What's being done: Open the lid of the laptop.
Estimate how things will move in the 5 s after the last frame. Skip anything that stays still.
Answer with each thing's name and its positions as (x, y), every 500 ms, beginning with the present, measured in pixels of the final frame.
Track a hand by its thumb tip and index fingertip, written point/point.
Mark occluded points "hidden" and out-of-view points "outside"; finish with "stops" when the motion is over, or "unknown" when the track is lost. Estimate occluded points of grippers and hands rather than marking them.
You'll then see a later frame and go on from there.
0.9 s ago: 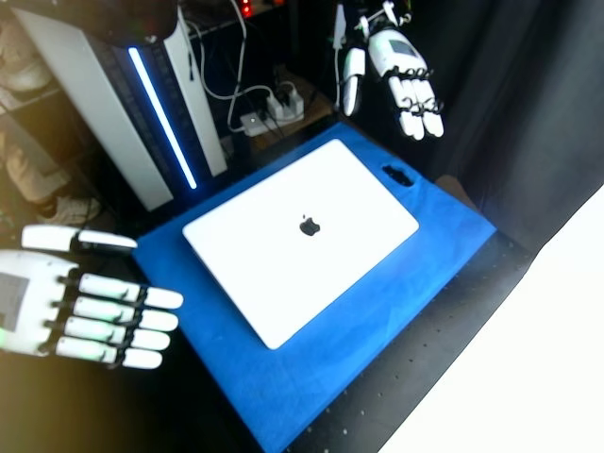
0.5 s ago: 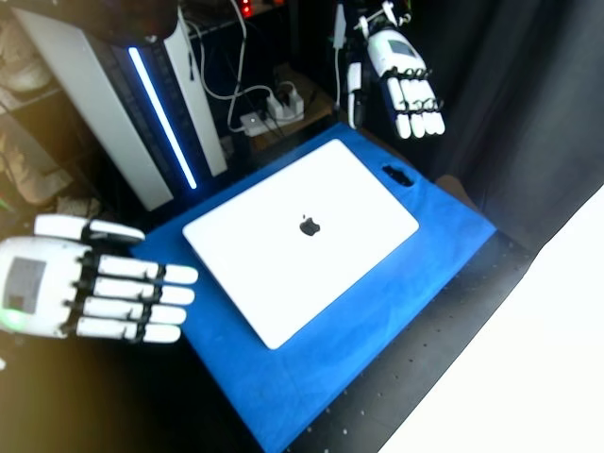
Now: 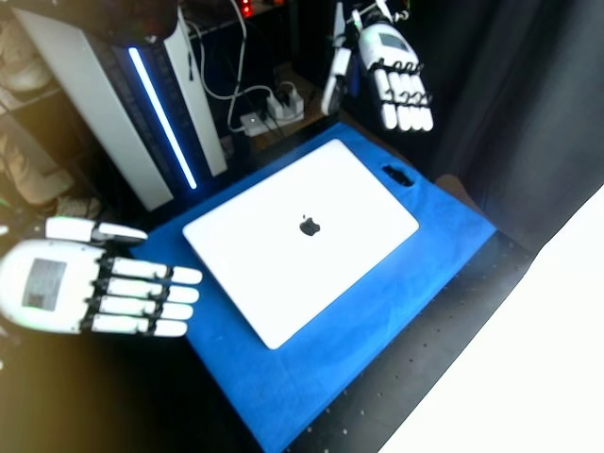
silver laptop: (301, 239) (301, 239) (301, 238) (303, 237) (306, 236) (309, 235) (314, 236) (321, 238) (327, 239) (332, 240) (337, 242)
left robot hand: (146, 236)/(201, 277) (145, 234)/(199, 274) (151, 229)/(201, 263) (165, 224)/(209, 247) (170, 224)/(215, 246) (175, 223)/(222, 244) (178, 222)/(226, 242) (181, 221)/(231, 241) (184, 220)/(235, 239) (186, 216)/(239, 235) (192, 212)/(247, 230)
right robot hand: (326, 113)/(391, 128) (318, 115)/(377, 144) (314, 117)/(369, 154) (311, 122)/(365, 160) (303, 129)/(354, 168) (295, 136)/(342, 176) (298, 147)/(345, 185) (303, 159)/(351, 194) (309, 169)/(357, 204) (316, 176)/(365, 216) (322, 182)/(373, 227)

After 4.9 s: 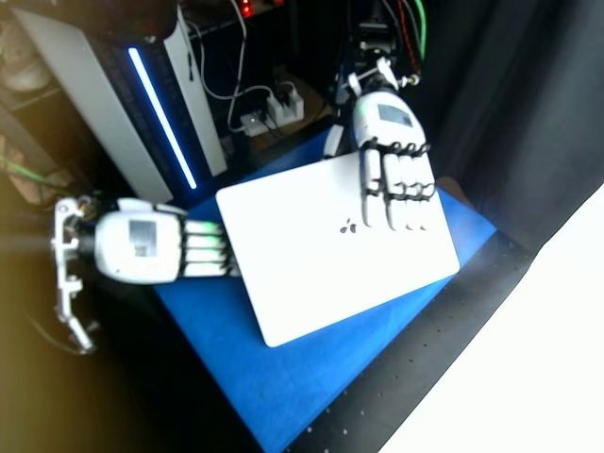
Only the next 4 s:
silver laptop: (337, 242) (337, 242) (339, 244) (345, 250) (353, 257) (353, 261) (356, 258) stops
left robot hand: (188, 213)/(243, 231) (208, 209)/(264, 226) (223, 207)/(279, 222) (224, 209)/(281, 222) (225, 210)/(281, 222) (225, 210)/(283, 223) (227, 208)/(284, 220) (224, 211)/(282, 232) (184, 200)/(241, 244)
right robot hand: (321, 182)/(372, 226) (325, 182)/(380, 227) (333, 186)/(400, 238) (354, 220)/(453, 305) (372, 261)/(500, 379) (383, 293)/(514, 410) (347, 256)/(468, 343) (371, 176)/(462, 174) (345, 143)/(422, 131)

